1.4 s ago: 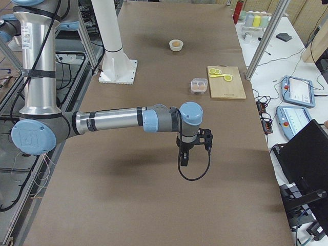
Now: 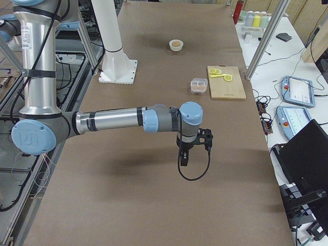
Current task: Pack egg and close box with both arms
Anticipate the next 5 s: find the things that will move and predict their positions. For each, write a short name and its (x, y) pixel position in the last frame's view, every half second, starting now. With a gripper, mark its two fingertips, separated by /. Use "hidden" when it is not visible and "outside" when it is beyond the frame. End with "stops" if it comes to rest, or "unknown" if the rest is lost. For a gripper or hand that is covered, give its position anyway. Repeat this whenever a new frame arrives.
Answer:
robot's left gripper: outside outside outside outside (184, 2)/(185, 6) (180, 22)/(181, 28) (177, 37)/(177, 41) (177, 40)/(177, 44) (177, 42)/(177, 46) stops
robot's right gripper: (183, 147)/(183, 164) (183, 146)/(183, 163) (184, 143)/(184, 160) (183, 140)/(183, 157) (182, 134)/(183, 150) stops

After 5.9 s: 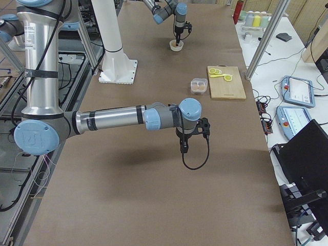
brown egg: (176, 44) (179, 44) (187, 49) (194, 57) (194, 67) (194, 73) (195, 77) (195, 77) (196, 78) (199, 81) (201, 84)
robot's left gripper: (176, 44)/(176, 47) (179, 43)/(179, 46) (190, 47)/(189, 49) (196, 56)/(194, 58) (195, 67)/(192, 69) (196, 72)/(193, 75) (196, 76)/(193, 79) (196, 76)/(194, 79) stops

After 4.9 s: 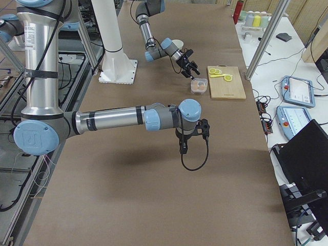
robot's left gripper: (199, 76)/(195, 81) (204, 71)/(200, 76) (205, 58)/(202, 61) (202, 30)/(201, 33) (196, 18)/(195, 20) (192, 8)/(192, 11) (191, 2)/(191, 5) (191, 1)/(190, 4) outside/(191, 3) outside/(190, 1) outside/(184, 1)
robot's right gripper: (180, 134)/(182, 151) (181, 134)/(183, 150) (186, 130)/(188, 146) (196, 114)/(199, 128) (197, 97)/(197, 105) (196, 94)/(196, 96) (197, 88)/(197, 88) (198, 79)/(198, 79) (202, 82)/(202, 82) (208, 105)/(208, 112) (200, 135)/(203, 151)

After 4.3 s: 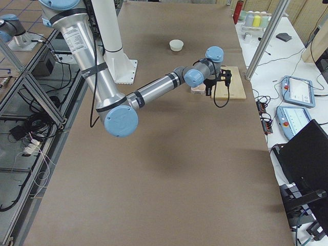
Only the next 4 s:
robot's left gripper: outside/(190, 2) outside/(186, 0) outside/(182, 1) outside/(178, 1) outside outside stops
robot's right gripper: (207, 95)/(207, 98) (204, 124)/(206, 138) (193, 150)/(196, 167) (189, 155)/(191, 173) (189, 156)/(191, 174) (186, 159)/(188, 176) (186, 158)/(189, 175) stops

